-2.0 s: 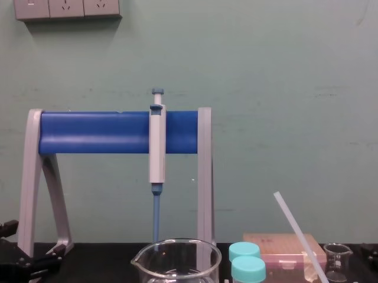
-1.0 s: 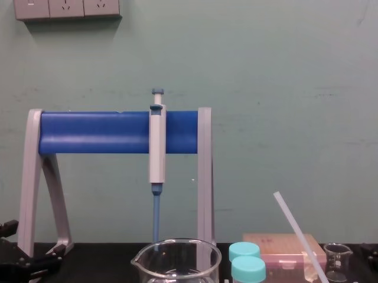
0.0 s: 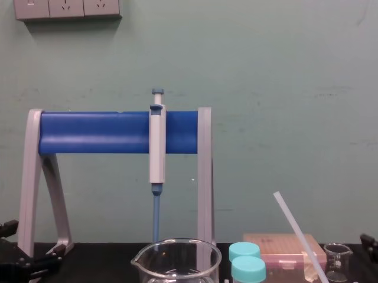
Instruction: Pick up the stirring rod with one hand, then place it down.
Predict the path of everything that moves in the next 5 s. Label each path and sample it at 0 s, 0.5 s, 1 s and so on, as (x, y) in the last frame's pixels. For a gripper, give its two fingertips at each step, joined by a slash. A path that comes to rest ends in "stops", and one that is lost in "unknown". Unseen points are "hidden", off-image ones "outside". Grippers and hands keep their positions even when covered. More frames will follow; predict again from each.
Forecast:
white stirring rod: (318, 269) (318, 269) (318, 269) (318, 269) (318, 269) (318, 269) (318, 269) (318, 269) (321, 266) (322, 265) (323, 258)
right gripper: (362, 239)/(377, 212) (341, 203)/(377, 170) (307, 207)/(345, 170) (285, 214)/(321, 180) (277, 223)/(309, 194) (274, 228)/(303, 202) (274, 228)/(301, 204) (277, 225)/(297, 206) (286, 219)/(295, 212) (289, 218)/(294, 213) (291, 210)/(296, 206)

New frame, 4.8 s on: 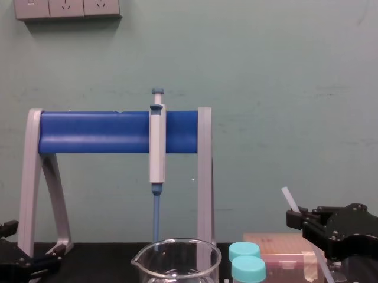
white stirring rod: (322, 265) (324, 247) (335, 203) (346, 158) (358, 169) (361, 175) stops
right gripper: (289, 218)/(294, 213) (294, 198)/(299, 194) (310, 152)/(317, 149) (327, 107)/(335, 103) (339, 117)/(347, 113) (341, 122)/(349, 119) stops

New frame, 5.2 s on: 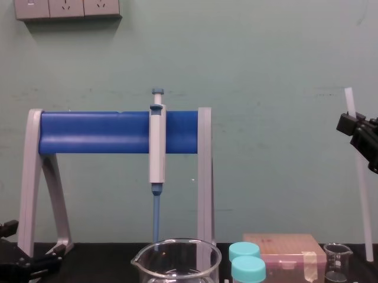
white stirring rod: (361, 175) (344, 190) (332, 206) (323, 224) (321, 240) (322, 255) (321, 256) (319, 267) stops
right gripper: (341, 121)/(349, 119) (323, 136)/(330, 133) (309, 153)/(316, 149) (299, 171)/(305, 167) (295, 189)/(302, 185) (294, 204)/(300, 200) (293, 205)/(299, 201) (286, 208)/(299, 195) (280, 201)/(301, 181) (276, 191)/(305, 165) (293, 175)/(327, 147)

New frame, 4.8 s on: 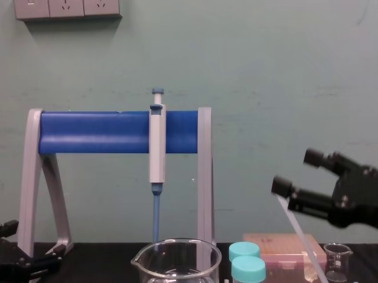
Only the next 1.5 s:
right gripper: (274, 185)/(307, 156) (321, 160)/(358, 135) (344, 196)/(377, 174) (347, 230)/(377, 210)

